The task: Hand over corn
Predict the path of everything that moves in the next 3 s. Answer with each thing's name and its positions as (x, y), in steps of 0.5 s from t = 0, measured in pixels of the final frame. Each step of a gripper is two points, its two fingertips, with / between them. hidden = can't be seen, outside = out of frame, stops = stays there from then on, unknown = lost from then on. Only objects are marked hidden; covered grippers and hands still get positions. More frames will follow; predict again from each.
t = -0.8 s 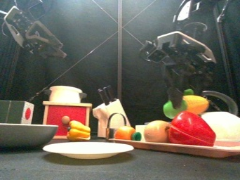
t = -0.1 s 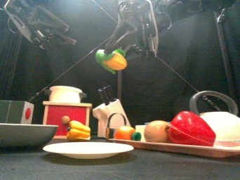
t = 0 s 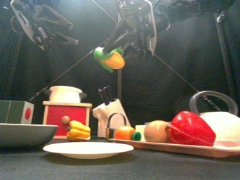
toy corn with green husk: (110, 59) (104, 54) (94, 46) (94, 50) (95, 53) (95, 55) (94, 57)
left gripper: (72, 26)/(78, 42) (72, 29)/(81, 42) (72, 36)/(81, 44) (78, 41)/(83, 46) (82, 44)/(84, 48) stops
right gripper: (104, 52)/(116, 55) (99, 48)/(111, 51) (90, 37)/(104, 49) (90, 41)/(104, 53) (89, 44)/(104, 55) (89, 44)/(105, 58) (88, 42)/(106, 62)

